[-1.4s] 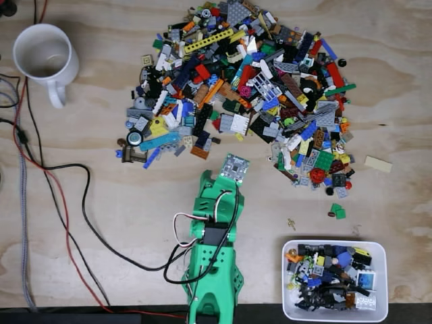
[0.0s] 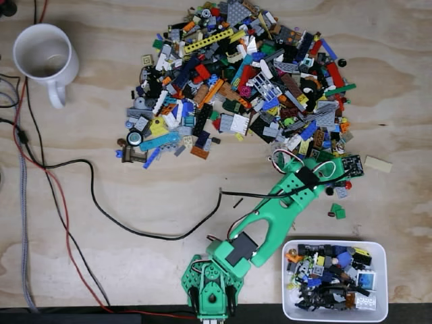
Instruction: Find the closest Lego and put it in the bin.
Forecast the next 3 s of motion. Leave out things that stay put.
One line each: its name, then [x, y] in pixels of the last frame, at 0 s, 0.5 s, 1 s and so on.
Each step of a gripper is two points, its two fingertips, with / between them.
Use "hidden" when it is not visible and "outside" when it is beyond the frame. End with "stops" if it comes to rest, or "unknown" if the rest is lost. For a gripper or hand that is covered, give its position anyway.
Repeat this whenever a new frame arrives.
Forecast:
gripper: [297, 181]/[298, 192] [314, 175]/[314, 184] [315, 175]/[315, 181] [318, 172]/[318, 175] [347, 203]/[347, 206] [345, 262]/[342, 269] [336, 211]/[338, 227]

